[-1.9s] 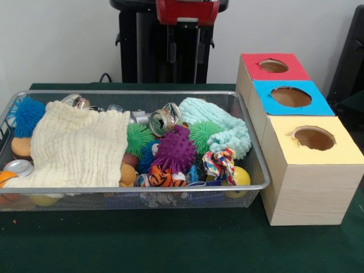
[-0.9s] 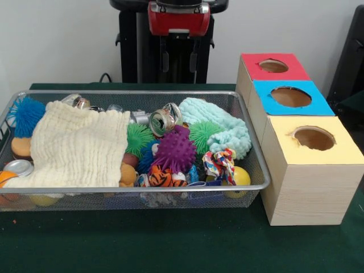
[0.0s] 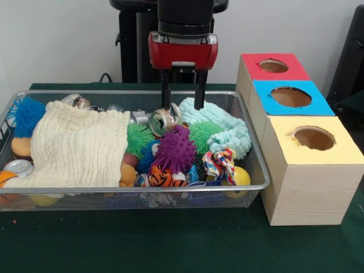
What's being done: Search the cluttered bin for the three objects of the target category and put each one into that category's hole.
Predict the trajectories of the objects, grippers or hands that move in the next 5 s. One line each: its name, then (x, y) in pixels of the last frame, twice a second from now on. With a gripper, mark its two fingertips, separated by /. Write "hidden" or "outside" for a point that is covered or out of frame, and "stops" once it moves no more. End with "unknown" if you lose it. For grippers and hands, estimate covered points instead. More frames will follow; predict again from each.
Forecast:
orange striped tiger plush: (165, 179) (165, 179) (165, 179) (165, 179) (165, 180) (164, 182) (165, 184) (168, 184) (176, 179) (197, 156) (200, 123)
purple spiky rubber fish: (174, 150) (174, 150) (174, 150) (174, 151) (172, 154) (171, 156) (171, 158) (171, 158) (172, 160) (168, 163) (171, 161)
gripper: (192, 109)/(168, 109) (189, 137)/(164, 138) (175, 158)/(150, 158) (165, 171)/(142, 171) (168, 178)/(145, 178) (168, 182)/(145, 182) (168, 188)/(146, 188) (166, 188)/(166, 188) (166, 184)/(166, 184) (190, 149)/(190, 149) (196, 114)/(196, 114)

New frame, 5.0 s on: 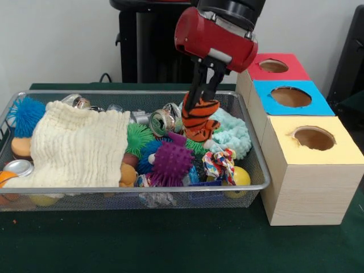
orange striped tiger plush: (200, 119) (173, 109) (178, 93) (202, 76) (235, 66) (259, 58) (266, 56) (266, 60) (272, 62) stops
gripper: (195, 110)/(195, 110) (164, 101)/(164, 101) (171, 84)/(171, 84) (196, 69)/(196, 69) (229, 62)/(229, 62) (258, 52)/(258, 52) (260, 50)/(260, 50) (260, 56)/(260, 56) (269, 60)/(269, 60) (274, 61)/(263, 58) (277, 61)/(261, 56)

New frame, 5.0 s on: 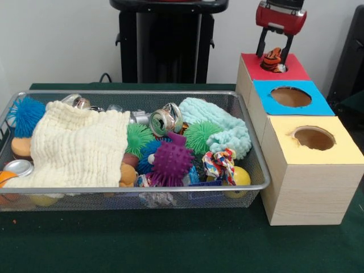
purple spiky rubber fish: (171, 161) (171, 161) (171, 161) (171, 161) (171, 161) (171, 161) (171, 161) (171, 161) (172, 163) (172, 166) (168, 171)
gripper: (277, 61)/(261, 56) (281, 56)/(264, 52) (287, 41)/(271, 36) (284, 41)/(267, 37) (258, 56)/(241, 50) (236, 72)/(218, 66) (220, 99)/(201, 93) (204, 125)/(185, 119) (196, 143)/(176, 136) (191, 158)/(170, 152) (179, 170)/(158, 164)

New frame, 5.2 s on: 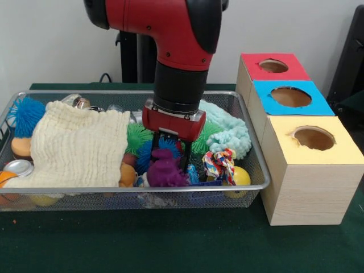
gripper: (175, 171)/(154, 165) (178, 168)/(156, 162) (185, 141)/(161, 135) (183, 138)/(158, 132) (177, 157)/(154, 151) (170, 160)/(147, 153) (157, 148)/(132, 140) (158, 144)/(133, 136) (169, 164)/(146, 156) (163, 179)/(141, 171) (138, 181)/(117, 172)

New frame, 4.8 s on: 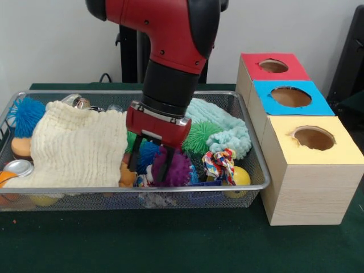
tan monkey plush: (124, 178) (122, 178) (119, 178) (117, 178) (111, 169) (105, 168) (97, 178) (92, 183) (92, 183) (95, 186) (97, 187)
brown toy football: (125, 160) (125, 160) (124, 162) (123, 162) (121, 159) (120, 158) (120, 159) (120, 162) (119, 162) (116, 163) (112, 164)
cream knitted cloth: (77, 148) (76, 149) (75, 150) (74, 150) (71, 149) (69, 149) (67, 151) stops
periwinkle toy building block: (123, 200) (122, 200) (121, 200) (120, 200) (119, 198) (118, 197) (117, 198) (115, 200) (115, 200) (116, 200) (118, 200)
gripper: (153, 179)/(132, 171) (134, 183)/(113, 174) (123, 190)/(104, 181) (120, 191)/(100, 182) (113, 174)/(96, 163) (120, 164)/(104, 154) (104, 185)/(87, 176) (105, 193)/(87, 187) (105, 194)/(86, 188) stops

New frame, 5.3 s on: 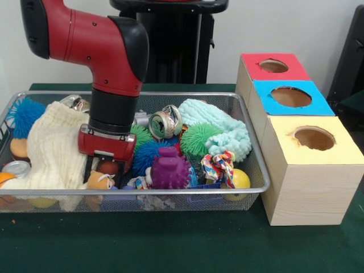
periwinkle toy building block: (119, 200) (121, 199) (121, 199) (121, 198) (120, 195) (120, 195) (120, 194) (118, 193) (118, 190) (120, 188) (119, 183)
gripper: (109, 193)/(88, 189) (111, 192)/(90, 189) (115, 196)/(93, 194) (114, 199)/(93, 197) (114, 199)/(92, 198) (115, 197)/(93, 195) (120, 184)/(99, 179) (120, 181)/(98, 177) (121, 179)/(99, 177) (121, 176)/(99, 174) (126, 167)/(104, 163)

